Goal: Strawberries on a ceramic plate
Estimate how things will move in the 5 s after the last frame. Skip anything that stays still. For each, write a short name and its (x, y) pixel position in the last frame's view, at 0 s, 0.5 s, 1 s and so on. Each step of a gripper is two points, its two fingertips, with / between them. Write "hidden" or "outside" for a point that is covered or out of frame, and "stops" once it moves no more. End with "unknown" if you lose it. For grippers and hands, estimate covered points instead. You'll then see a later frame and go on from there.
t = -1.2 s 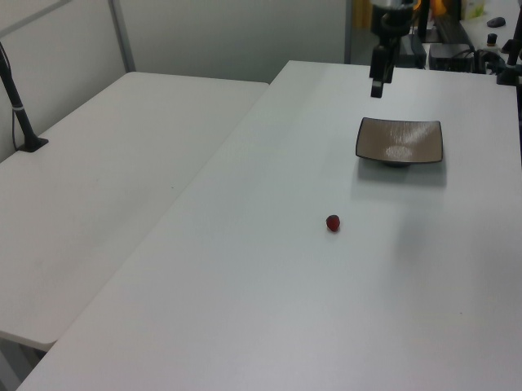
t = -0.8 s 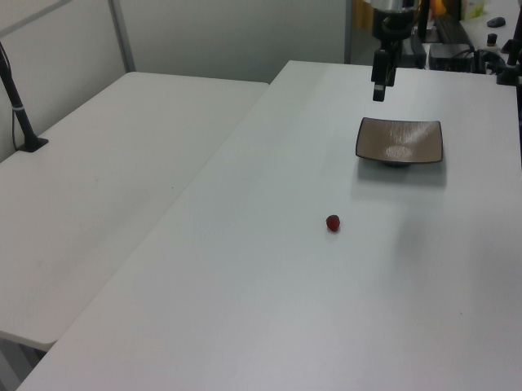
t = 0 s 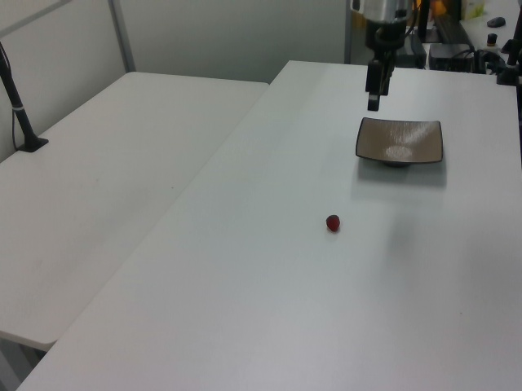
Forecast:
red strawberry: (333, 223) (333, 223) (333, 223) (333, 223) (333, 223) (333, 223) (333, 215) (343, 179) (371, 123) (387, 101) (397, 98)
gripper: (383, 96)/(374, 110) (358, 126)/(350, 142) (338, 155)/(338, 176) (337, 177)/(345, 199) (333, 203)/(342, 226) (332, 210)/(341, 232) (333, 219)/(337, 228) (344, 181)/(347, 189) (380, 117)/(383, 125) (389, 103)/(391, 110) (405, 94)/(410, 99)

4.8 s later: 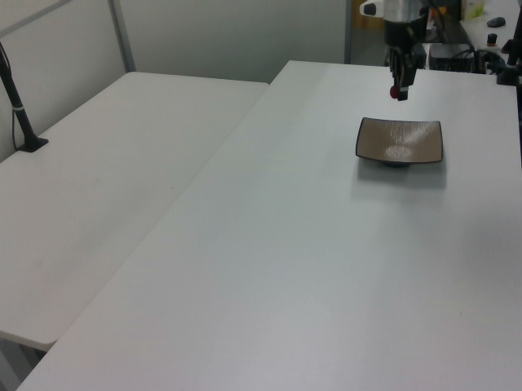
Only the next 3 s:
red strawberry: (396, 92) (398, 107) (390, 140) (388, 150) stops
gripper: (399, 94)/(403, 100) (403, 106)/(408, 112) (391, 140)/(394, 146) (388, 147)/(394, 156) (390, 86)/(394, 102) (403, 55)/(400, 69) (398, 68)/(390, 82)

